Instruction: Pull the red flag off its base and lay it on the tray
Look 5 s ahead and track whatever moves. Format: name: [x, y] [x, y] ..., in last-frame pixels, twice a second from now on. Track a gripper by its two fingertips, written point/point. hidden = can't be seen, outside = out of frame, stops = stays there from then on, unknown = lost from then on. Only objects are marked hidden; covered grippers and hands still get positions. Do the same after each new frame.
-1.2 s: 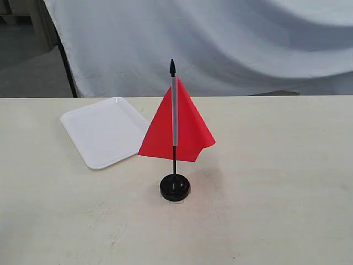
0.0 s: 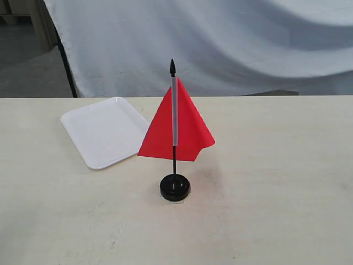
red flag on pole: [175, 125] [175, 125] [175, 125] [175, 125] [175, 125] [175, 121] [172, 104] [169, 87] [154, 73] [130, 90] [119, 112]
black robot gripper: outside outside outside [199, 158]/[208, 152] [177, 164]/[191, 161] [160, 164]/[176, 164] [160, 145]/[174, 144] [159, 125]/[171, 123] [142, 101]/[152, 99] [117, 103]/[126, 99] [111, 119]/[119, 114]

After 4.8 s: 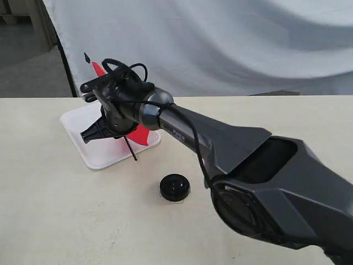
red flag on pole: [120, 110] [119, 113] [119, 129] stops
black robot gripper: [109, 116]/[118, 112] [113, 123]/[121, 118] [113, 135]/[125, 128] [129, 152]/[146, 154] [145, 168]/[168, 180] outside outside outside outside outside outside

